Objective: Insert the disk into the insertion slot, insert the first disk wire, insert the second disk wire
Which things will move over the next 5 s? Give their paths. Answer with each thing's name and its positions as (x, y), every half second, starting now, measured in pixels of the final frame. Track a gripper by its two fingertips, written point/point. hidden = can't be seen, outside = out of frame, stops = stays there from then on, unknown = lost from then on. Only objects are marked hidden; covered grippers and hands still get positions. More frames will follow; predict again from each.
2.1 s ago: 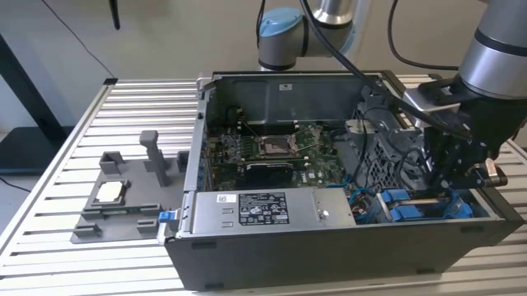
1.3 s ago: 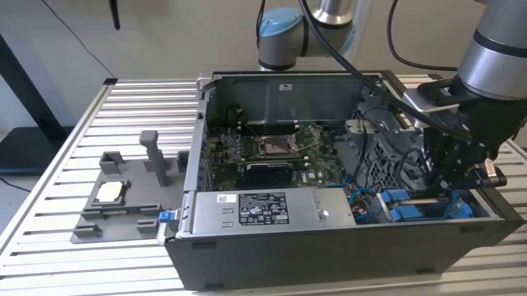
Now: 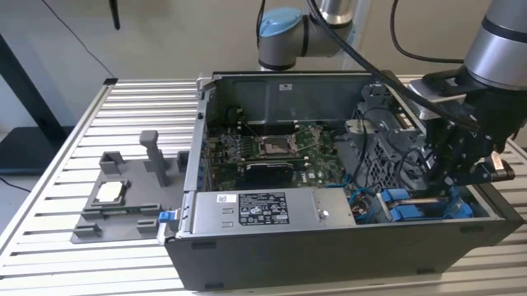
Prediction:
gripper: (434, 177)/(440, 186) (438, 171)/(444, 179) (439, 169)/(445, 178) (439, 169)/(445, 178) (438, 168)/(445, 176) (439, 165)/(446, 174) (441, 162)/(447, 171) (445, 160)/(452, 169) (453, 158)/(460, 167) (455, 156)/(463, 164) (457, 153)/(464, 162)

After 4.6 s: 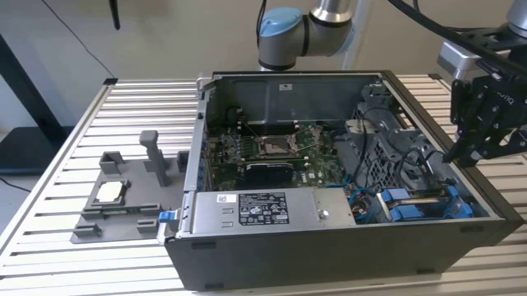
gripper: (456, 156)/(463, 164) (457, 153)/(464, 161) (455, 152)/(462, 161) (452, 150)/(459, 158) (451, 151)/(457, 159) (451, 150)/(457, 158) (448, 150)/(454, 158) stops

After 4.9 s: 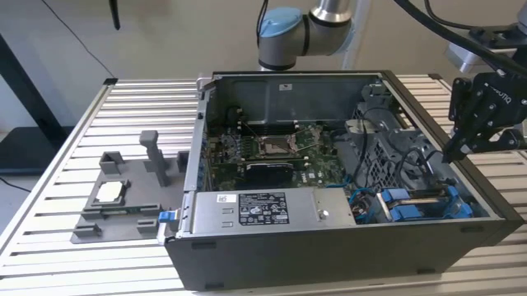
black disk data cable: (430, 155) (430, 155) (430, 155) (429, 154) (426, 153) (422, 152) (418, 151) (414, 151) (409, 150) (407, 151) (405, 153)
gripper: (449, 152)/(452, 156) (449, 152)/(452, 156) (449, 153)/(452, 156) (449, 152)/(451, 156) (447, 149)/(449, 153) (443, 146)/(446, 149) (438, 144)/(440, 148) (432, 144)/(434, 147) (425, 144)/(427, 147) (417, 144)/(419, 147) (413, 145)/(415, 148)

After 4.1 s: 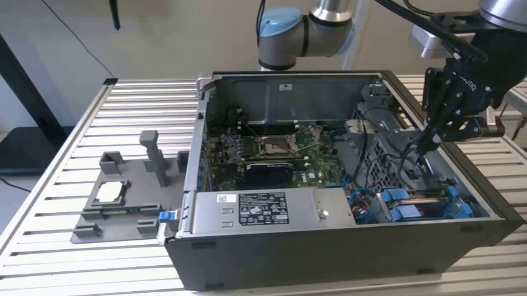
black disk data cable: (408, 150) (407, 151) (405, 153) (403, 155) (401, 156) (401, 157) (402, 158) (403, 159) (405, 161) (406, 164) (408, 167)
gripper: (424, 144)/(426, 147) (416, 144)/(418, 147) (413, 145)/(415, 149) (415, 150)/(416, 153) (418, 154)/(420, 158) (418, 155)/(420, 158) (418, 157)/(420, 160) (419, 159)/(421, 162) (422, 162)/(424, 165) (424, 166)/(426, 169) (426, 169)/(428, 172)

